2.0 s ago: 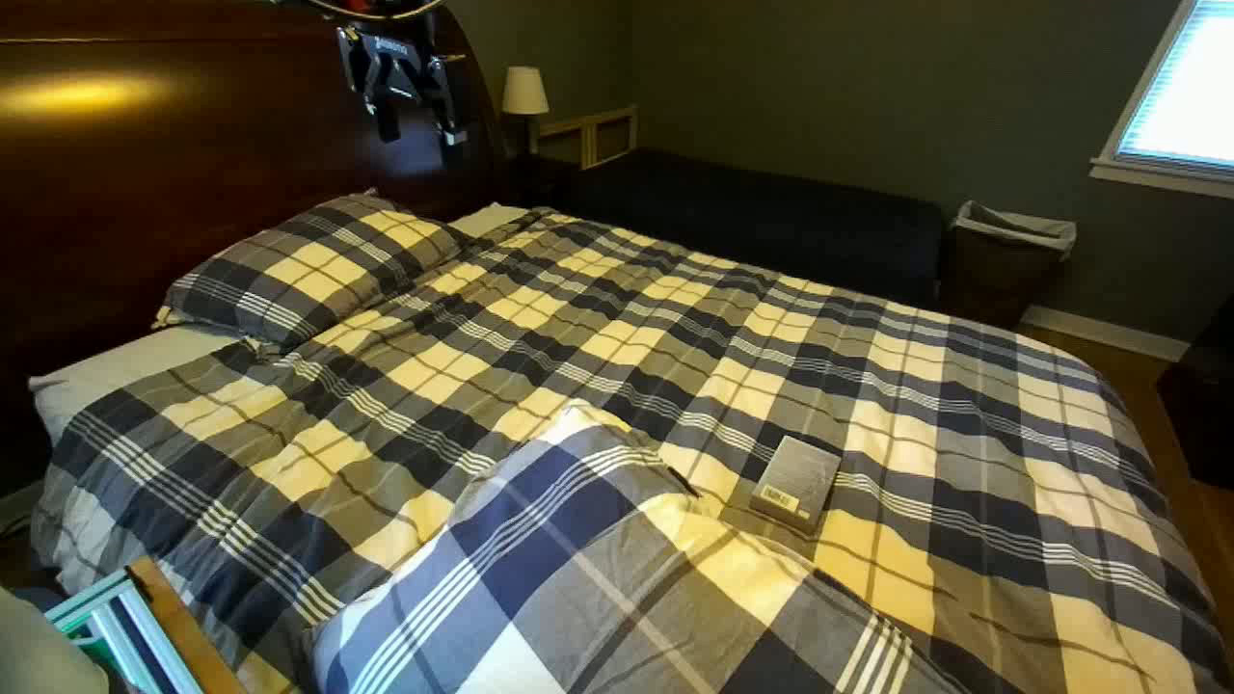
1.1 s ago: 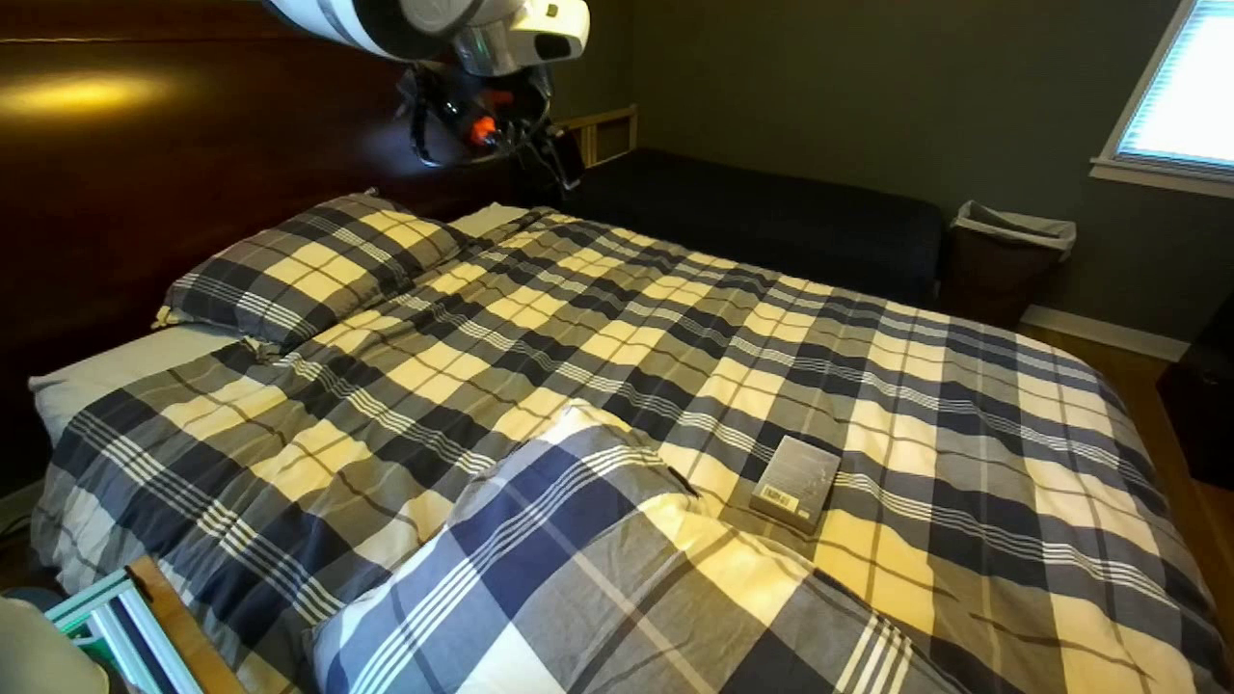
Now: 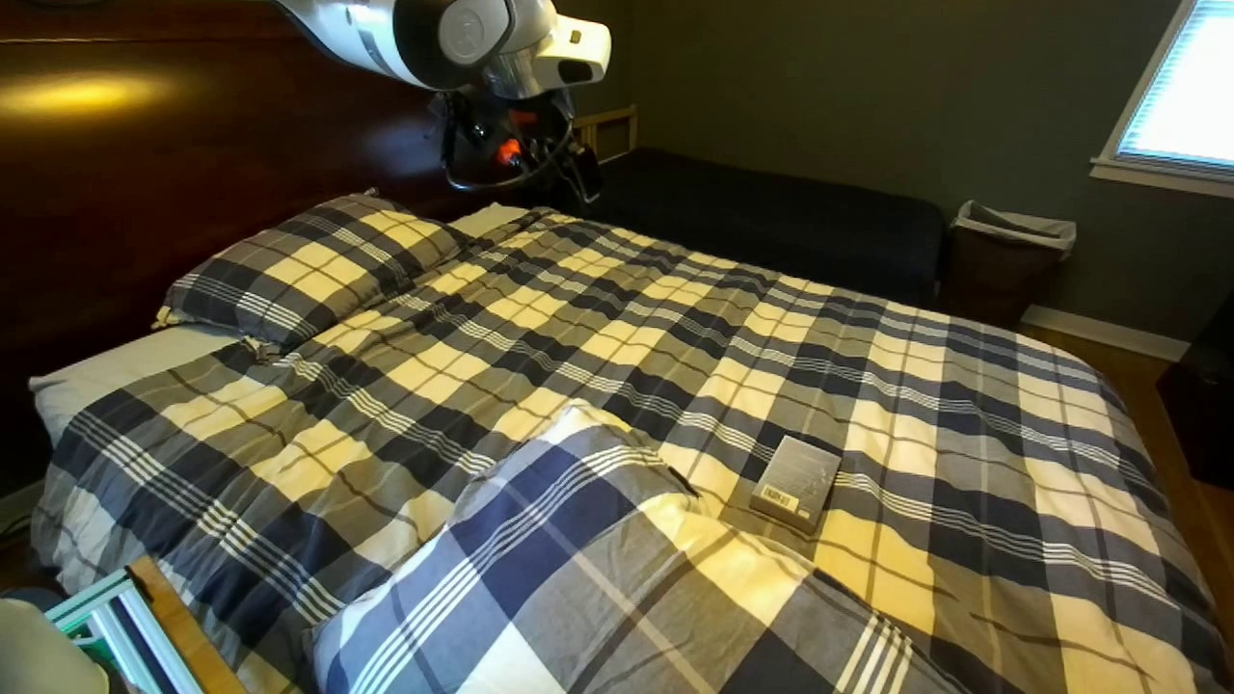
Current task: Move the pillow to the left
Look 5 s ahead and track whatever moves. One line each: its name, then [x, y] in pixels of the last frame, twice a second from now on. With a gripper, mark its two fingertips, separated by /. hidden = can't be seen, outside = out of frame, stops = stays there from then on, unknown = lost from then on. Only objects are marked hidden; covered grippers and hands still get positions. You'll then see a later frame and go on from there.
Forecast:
gripper: [593, 210]/[556, 181] [634, 263]/[609, 231] [596, 374]/[591, 327] [576, 437]/[574, 379] [589, 464]/[590, 397] [579, 566]/[582, 476] [658, 642]/[650, 539] [743, 630]/[720, 536] [754, 620]/[736, 536] [735, 629]/[726, 549] [726, 629]/[722, 577]

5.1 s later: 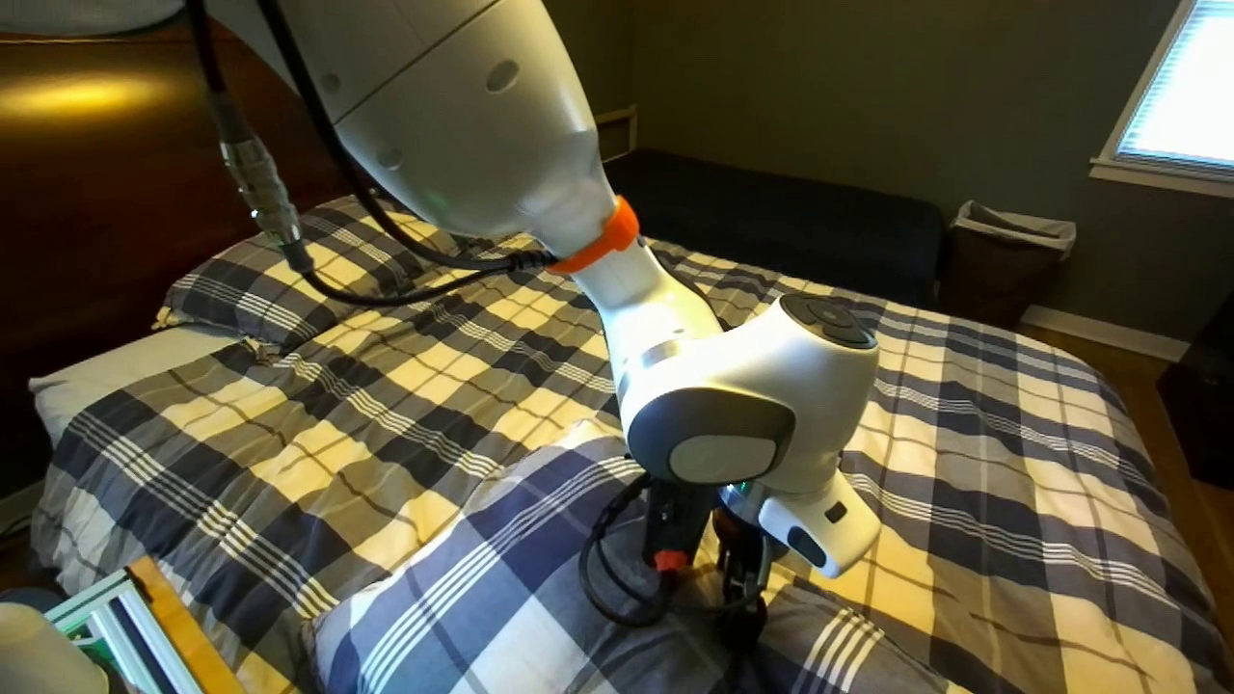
plaid pillow: [609, 611] [609, 609] [613, 607] [638, 592] [638, 566] [636, 559] [604, 526] [569, 502] [544, 495] [538, 494] [519, 489]
gripper: [726, 626]/[723, 580] [720, 583]/[720, 580] [721, 530]/[721, 527] [675, 433]/[674, 430] [606, 377]/[604, 375] [598, 373]/[596, 371] [557, 367]/[555, 365] [522, 356]/[520, 355] [503, 350]/[501, 349] [503, 352]/[501, 352] [465, 361]/[463, 360]

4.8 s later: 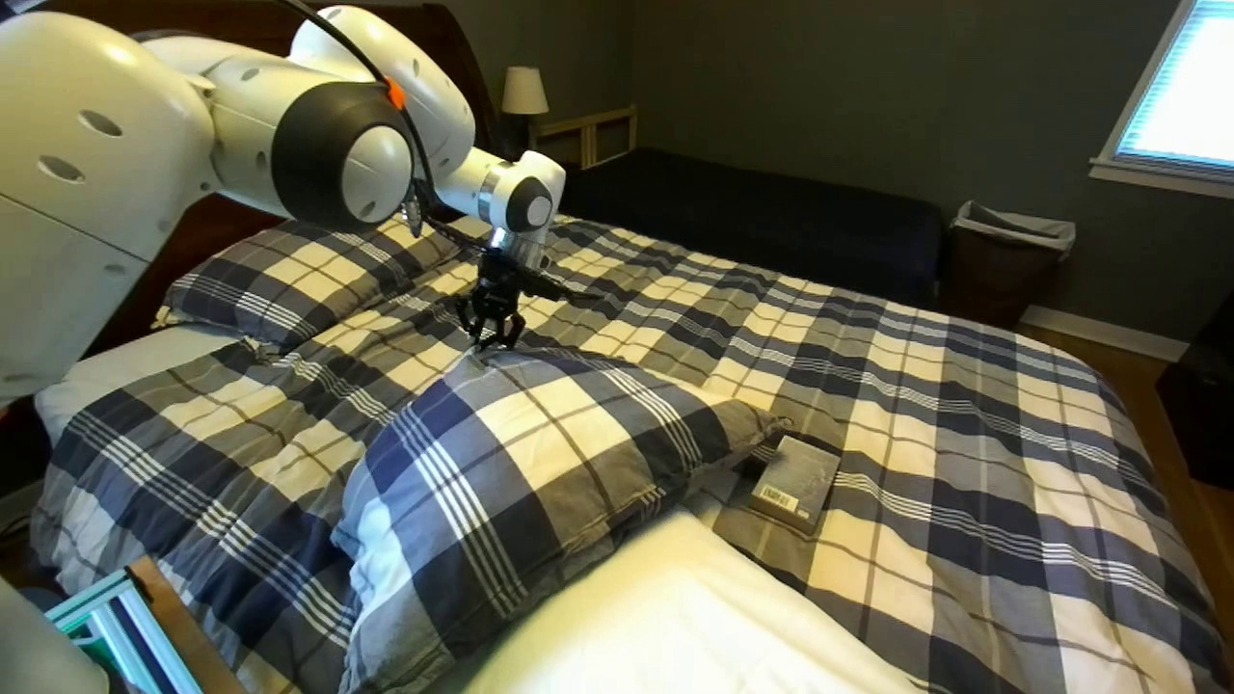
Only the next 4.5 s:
plaid pillow: [526, 492] [508, 486] [491, 478] stops
gripper: [479, 357]/[476, 356] [457, 360]/[455, 360] [437, 348]/[434, 348] [420, 330]/[400, 326] [420, 281]/[373, 267] [393, 268]/[349, 253] [393, 270]/[348, 258] [369, 245]/[315, 252] [390, 215]/[338, 239] [393, 212]/[342, 238]

